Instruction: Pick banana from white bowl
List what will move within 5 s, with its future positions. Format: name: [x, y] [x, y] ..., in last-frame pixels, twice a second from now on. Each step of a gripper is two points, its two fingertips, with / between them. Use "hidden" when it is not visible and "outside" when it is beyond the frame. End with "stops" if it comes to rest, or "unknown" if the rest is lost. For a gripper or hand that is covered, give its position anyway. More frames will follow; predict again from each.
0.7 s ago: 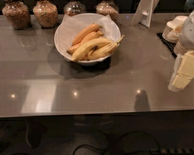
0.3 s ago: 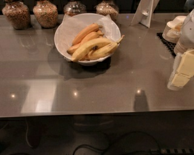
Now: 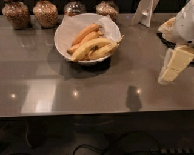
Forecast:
robot gripper: [163, 82]/[160, 30] [139, 68]/[139, 20] [123, 60]/[123, 14] [112, 55]/[110, 10] [109, 55]/[105, 8] [101, 52]/[96, 15] [95, 50]/[92, 22] [92, 49]/[89, 28] [92, 51]/[89, 31] [92, 53]/[89, 35] [92, 54]/[90, 39]

